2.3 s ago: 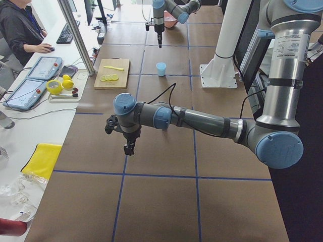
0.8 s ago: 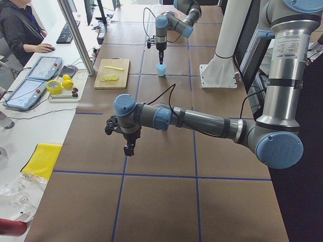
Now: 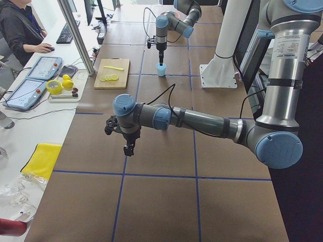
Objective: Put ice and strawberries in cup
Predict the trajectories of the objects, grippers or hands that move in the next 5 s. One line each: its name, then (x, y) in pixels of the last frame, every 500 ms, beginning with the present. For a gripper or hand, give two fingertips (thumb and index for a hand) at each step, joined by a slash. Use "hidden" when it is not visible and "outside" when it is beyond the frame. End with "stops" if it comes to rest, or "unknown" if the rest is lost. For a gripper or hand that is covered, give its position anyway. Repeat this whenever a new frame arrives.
small red strawberry: hidden hidden (164, 127) (164, 127) (164, 127) (164, 127) (164, 127) (164, 127) (163, 124) (162, 120) (162, 115)
left gripper: (128, 156)/(131, 154) (132, 146)/(134, 143) (139, 139)/(140, 135) (149, 136)/(150, 132) (159, 133)/(160, 128) (164, 131)/(165, 127) (164, 131)/(165, 128) (164, 131)/(165, 128) (163, 128)/(164, 125) (162, 123)/(163, 120) (161, 117)/(162, 115)
right gripper: (161, 66)/(161, 64) (158, 55)/(158, 54) (156, 47)/(156, 45) (156, 41)/(156, 40) (157, 36)/(157, 35) (157, 34)/(157, 33) stops

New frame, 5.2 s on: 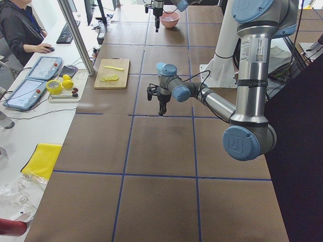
left gripper: (161, 115)/(162, 112) (161, 93)/(161, 90) (160, 71)/(161, 69) (161, 66)/(161, 64) (162, 66)/(162, 63) (160, 68)/(161, 65) (153, 74)/(153, 71) (146, 80)/(146, 77) (133, 97)/(131, 94) (122, 119)/(122, 117) (112, 142)/(116, 140)
right gripper: (157, 32)/(157, 31) (157, 24)/(157, 23) (157, 16)/(157, 15) (157, 14)/(157, 13) (157, 14)/(157, 13) (157, 14)/(157, 13) outside outside outside outside outside
hand on the left: (49, 45)/(53, 48) (49, 45)/(53, 48) (49, 45)/(53, 48) (46, 42)/(50, 46) (42, 39)/(45, 43) (36, 36)/(39, 40) (27, 36)/(30, 40) (18, 35)/(22, 40) (25, 41)/(30, 44) (28, 43)/(33, 46) (29, 44)/(33, 47)
hand on the right: (44, 33)/(47, 35) (44, 33)/(47, 35) (44, 33)/(47, 35) outside outside outside outside outside (15, 34)/(19, 37) outside outside

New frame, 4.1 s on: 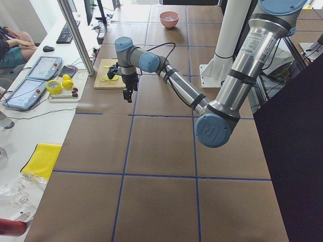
left gripper: (129, 102)/(127, 99) (119, 125)/(120, 123) (110, 148)/(114, 146) (107, 166)/(113, 165) (115, 182)/(121, 180) (126, 195)/(130, 191) (129, 194)/(132, 190) (133, 193)/(133, 189) (136, 191)/(137, 187) (140, 189)/(141, 185) (142, 188)/(143, 183)
hand on the left: (28, 43)/(33, 46) (28, 43)/(33, 47) (29, 44)/(32, 48) (29, 44)/(33, 48) (28, 43)/(32, 46) (27, 39)/(30, 42) (31, 36)/(34, 39) (34, 33)/(37, 36) (39, 37)/(43, 40) (46, 42)/(49, 45) (49, 45)/(54, 48)
hand on the right: (15, 34)/(19, 37) outside outside outside outside (23, 28)/(27, 30) (30, 26)/(33, 28) (36, 24)/(39, 26) (39, 25)/(42, 27) (42, 27)/(45, 29) (45, 28)/(48, 30)

